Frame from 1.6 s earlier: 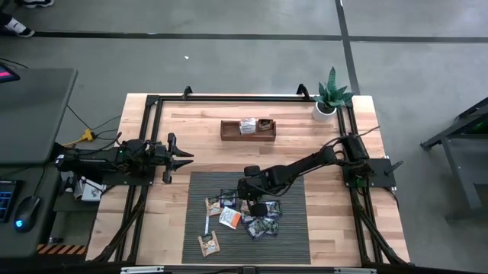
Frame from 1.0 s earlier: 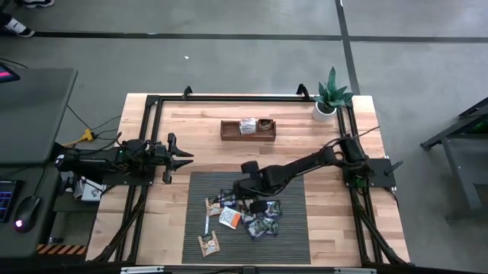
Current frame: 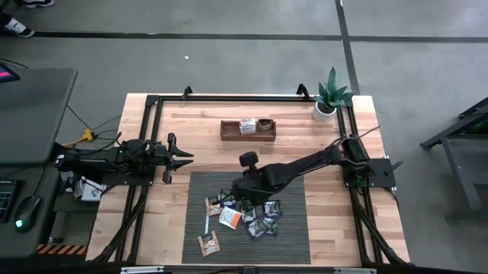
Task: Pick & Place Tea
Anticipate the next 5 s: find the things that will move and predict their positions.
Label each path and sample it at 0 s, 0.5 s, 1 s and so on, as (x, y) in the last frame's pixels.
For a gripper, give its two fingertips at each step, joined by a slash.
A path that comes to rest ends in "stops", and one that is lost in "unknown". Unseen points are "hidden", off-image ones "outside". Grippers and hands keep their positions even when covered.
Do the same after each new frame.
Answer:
robot's right gripper: (246, 175)/(246, 175) (252, 154)/(252, 154) (258, 130)/(258, 130) (261, 125)/(261, 125) (261, 125)/(261, 125) (261, 126)/(261, 126) (261, 126)/(261, 126) (262, 127)/(260, 123) (261, 129)/(257, 121) (250, 159)/(246, 150) (240, 191)/(237, 182)

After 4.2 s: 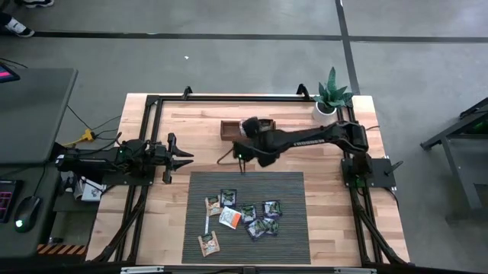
robot's right gripper: (257, 141)/(254, 133) (244, 170)/(241, 161) (239, 194)/(236, 185) (243, 193)/(240, 183) (267, 200)/(264, 191) (284, 209)/(282, 199) (275, 208)/(278, 199) (278, 210)/(284, 204) (275, 212)/(281, 208) (274, 209)/(281, 206) (272, 204)/(279, 200)

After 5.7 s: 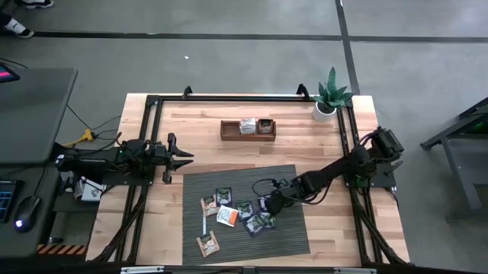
robot's right gripper: (274, 202)/(277, 200) (276, 202)/(276, 202) (271, 199)/(271, 199) (262, 185)/(262, 185) (265, 190)/(265, 190) (267, 195)/(269, 186) (267, 192)/(270, 180) (268, 193)/(271, 181) (269, 191)/(270, 187) (269, 188)/(269, 188) (265, 174)/(265, 174)

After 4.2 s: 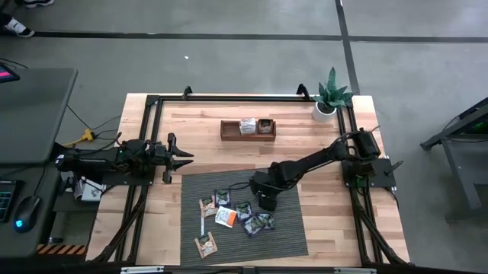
dark tea packet: hidden hidden hidden (257, 171) (255, 169) (250, 167) (241, 161) (238, 155) (237, 152) stops
robot's left gripper: (194, 157)/(193, 161) (194, 157)/(193, 161) (194, 157)/(193, 161) (193, 157)/(193, 161) (193, 156)/(193, 160) (192, 150)/(192, 154) (199, 142)/(200, 150) (216, 138)/(220, 148) (224, 133)/(230, 142) (230, 137)/(234, 147) (233, 145)/(236, 156)
robot's right gripper: (269, 191)/(270, 188) (268, 183)/(268, 183) (264, 169)/(264, 169) (263, 165)/(263, 165) (261, 163)/(261, 163) (257, 161)/(257, 161) (245, 157)/(245, 157) (243, 149)/(243, 149) (242, 148)/(242, 148) (242, 144)/(242, 144) (243, 142)/(243, 142)

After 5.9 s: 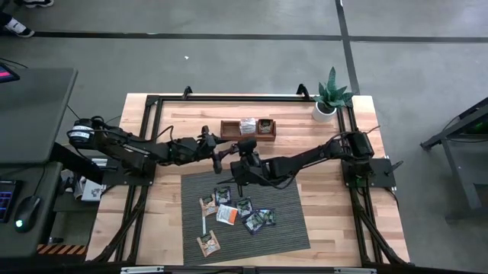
dark tea packet: (236, 148) (236, 148) (236, 144) (234, 132) (231, 123) (232, 120) (232, 121) (231, 121) stops
robot's left gripper: (232, 140)/(235, 148) (234, 145)/(234, 146) (234, 144)/(234, 144) (231, 131)/(231, 131) (225, 121)/(225, 121) (231, 118)/(231, 118) (231, 118)/(231, 118) (229, 119)/(229, 119) (228, 118)/(229, 121) (229, 115)/(230, 121) (230, 139)/(231, 145)
robot's right gripper: (239, 144)/(239, 144) (238, 145)/(238, 145) (241, 142)/(242, 135) (261, 137)/(264, 126) (259, 142)/(262, 131) (256, 144)/(258, 133) (257, 144)/(259, 134) (256, 144)/(259, 134) (256, 145)/(258, 134) (255, 154)/(256, 143) (257, 171)/(256, 161)

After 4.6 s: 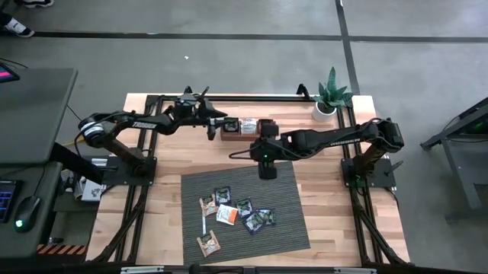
robot's left gripper: (229, 115)/(230, 121) (230, 145)/(230, 151) (231, 168)/(231, 176) (241, 183)/(241, 191) (259, 200)/(259, 204) (258, 209)/(258, 209) (261, 214)/(261, 214) (267, 212)/(267, 212) (267, 214)/(267, 214) stops
robot's right gripper: (255, 157)/(256, 146) (258, 176)/(257, 165) (273, 190)/(273, 180) (281, 205)/(281, 195) (283, 211)/(283, 201) (281, 212)/(282, 201) (281, 215)/(281, 204) (281, 215)/(282, 205) (284, 217)/(282, 205) (282, 212)/(279, 204) (279, 215)/(275, 206)

